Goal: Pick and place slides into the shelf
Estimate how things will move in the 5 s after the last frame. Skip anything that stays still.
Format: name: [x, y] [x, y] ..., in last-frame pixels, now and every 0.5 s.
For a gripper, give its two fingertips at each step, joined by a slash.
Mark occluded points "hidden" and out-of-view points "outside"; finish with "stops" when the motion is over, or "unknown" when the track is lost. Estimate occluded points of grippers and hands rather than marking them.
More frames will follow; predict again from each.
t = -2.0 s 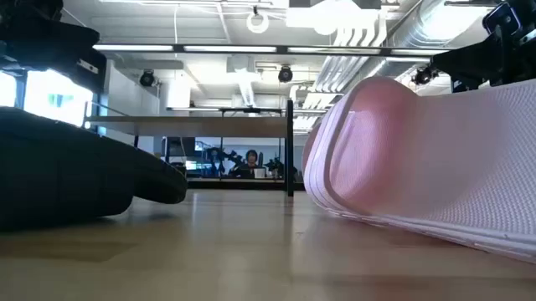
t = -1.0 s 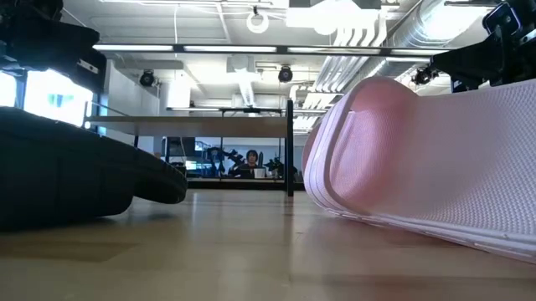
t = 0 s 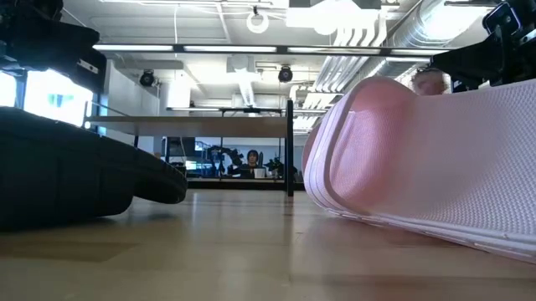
pink slide sandal: [427, 167] [427, 167] [427, 167] [427, 167] [427, 167] [427, 167] [427, 167] [429, 167] [431, 167] [401, 162] [348, 154]
robot's left gripper: [92, 26]/[92, 26] [100, 13]/[100, 13] [101, 14]/[100, 14] outside outside outside [334, 8]/[338, 5] [338, 74]/[376, 64] [322, 100]/[350, 100] [327, 118]/[352, 121] [327, 132]/[338, 135]
robot's right gripper: [432, 61]/[432, 61] [432, 54]/[432, 54] [425, 32]/[425, 32] [424, 36]/[424, 36] [423, 38]/[423, 38] [422, 42]/[422, 42] [421, 49]/[421, 49] stops

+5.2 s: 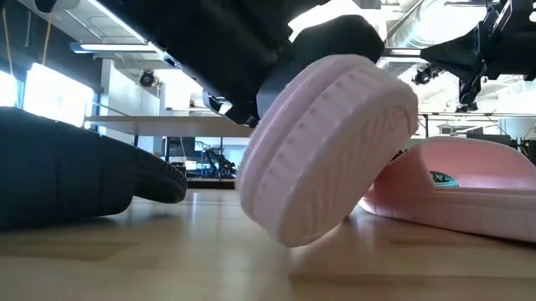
pink slide sandal: [327, 150] [276, 42] [226, 58] [183, 101] [164, 138] [196, 157] [197, 171] [197, 178] stops
robot's left gripper: [332, 133]/[334, 134] [313, 16]/[314, 16] [247, 38]/[247, 38] [189, 103]/[189, 103] [184, 133]/[184, 133] [203, 144]/[203, 144] [195, 162]/[195, 162] [195, 164]/[195, 167] [195, 159]/[194, 171] [194, 131]/[193, 148] [200, 92]/[198, 101]
robot's right gripper: [420, 53]/[420, 53] [420, 53]/[420, 53] [421, 53]/[421, 53] [421, 53]/[421, 53] [421, 54]/[421, 55] [421, 55]/[421, 55] [422, 52]/[422, 52] [423, 53]/[423, 53] [423, 55]/[423, 55] [423, 55]/[423, 55] [448, 24]/[447, 24]

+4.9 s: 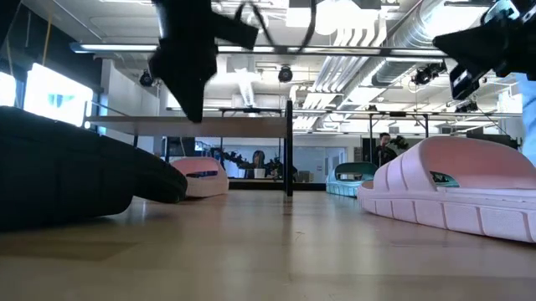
pink slide sandal: [456, 189] [456, 189] [456, 189] [456, 189] [456, 189] [456, 189] [456, 189] [446, 172] [429, 144] [356, 32] [374, 39]
robot's left gripper: [199, 104]/[198, 115] [208, 52]/[204, 48] [211, 65]/[209, 65] [267, 29]/[265, 11] [240, 50]/[236, 42] [218, 60]/[211, 56] [215, 60]/[208, 54] [211, 60]/[203, 56] [180, 64]/[168, 65] [156, 48]/[143, 54] outside
robot's right gripper: [438, 37]/[438, 37] outside [441, 24]/[423, 33] [485, 64]/[459, 63] [484, 80]/[458, 75] [471, 49]/[445, 52] [486, 153]/[459, 140] [443, 164]/[428, 149] [391, 134]/[390, 134] [322, 25]/[322, 25] [354, 40]/[354, 40]

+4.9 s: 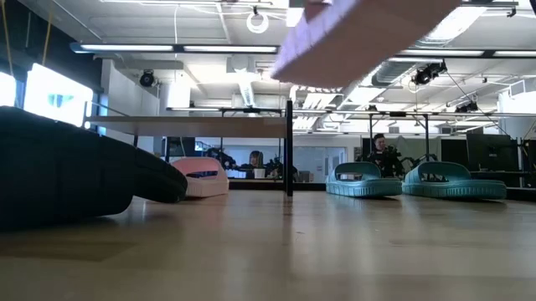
pink slide sandal: [364, 28] [402, 69] [320, 104] [275, 147] [260, 166] [257, 171] [258, 174] [260, 177] stops
robot's left gripper: outside [292, 110]/[284, 98] [197, 68]/[192, 61] [167, 81]/[161, 75] [152, 90]/[146, 83] [142, 95]/[136, 89] [142, 97]/[135, 90] [142, 101]/[136, 96] [147, 102]/[142, 97] [150, 103]/[146, 98] [152, 103]/[148, 99]
robot's right gripper: [338, 31]/[338, 31] [381, 69]/[381, 69] [296, 104]/[296, 104] [269, 142]/[269, 142] [261, 152]/[261, 152] [255, 161]/[259, 157] [256, 138]/[262, 130] [311, 49]/[306, 56] [311, 148]/[311, 148] [266, 195]/[266, 195] [257, 182]/[257, 182]

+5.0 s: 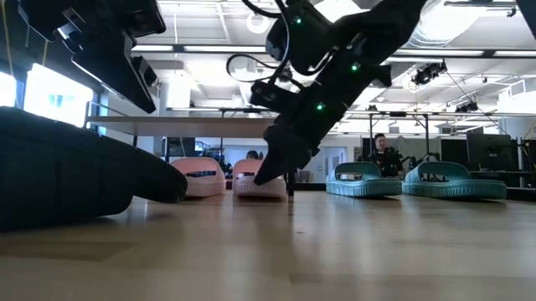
pink slide sandal: [194, 177] [194, 177] [194, 177] [195, 177] [198, 177] [202, 177] [202, 177] [202, 177] [202, 177] [204, 177] [208, 178]
robot's left gripper: [152, 103]/[148, 99] [154, 107]/[150, 104] [163, 133]/[163, 136] [170, 159]/[171, 164] [188, 163]/[190, 167] [194, 161]/[196, 165] [163, 142]/[163, 146] [110, 164]/[108, 164] [142, 183]/[143, 183] [162, 185]/[164, 185] [179, 187]/[182, 187]
robot's right gripper: [257, 182]/[257, 182] [259, 178]/[259, 178] [250, 172]/[250, 172] [255, 170]/[255, 170] [256, 171]/[256, 171] [256, 171]/[256, 171] [263, 177]/[263, 177] [291, 187]/[291, 187] [320, 171]/[320, 171] [306, 161]/[306, 161] [301, 155]/[301, 155]

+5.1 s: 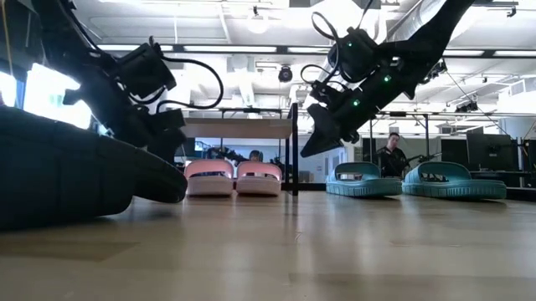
pink slide sandal: [209, 178] [210, 178] [213, 178] [219, 178] [223, 178] [226, 178] [226, 178] [226, 178] [226, 178] [225, 178] [232, 177]
pink slide sandal: [259, 178] [259, 178] [260, 178] [264, 178] [267, 178] [270, 178] stops
robot's left gripper: [179, 186]/[182, 186] [181, 177]/[185, 177] [185, 170]/[189, 171] [198, 163]/[202, 163] [189, 175]/[192, 175] [182, 179]/[186, 179] [173, 190]/[175, 191] [170, 168]/[171, 168] [159, 135]/[159, 133] stops
robot's right gripper: [301, 155]/[301, 155] [299, 153]/[299, 153] [298, 152]/[298, 152] [298, 152]/[298, 152] [298, 153]/[298, 153] [294, 153]/[294, 153] [285, 135]/[280, 128] [257, 153]/[252, 141] [248, 191]/[245, 176] [237, 186]/[236, 179] [244, 182]/[244, 181]

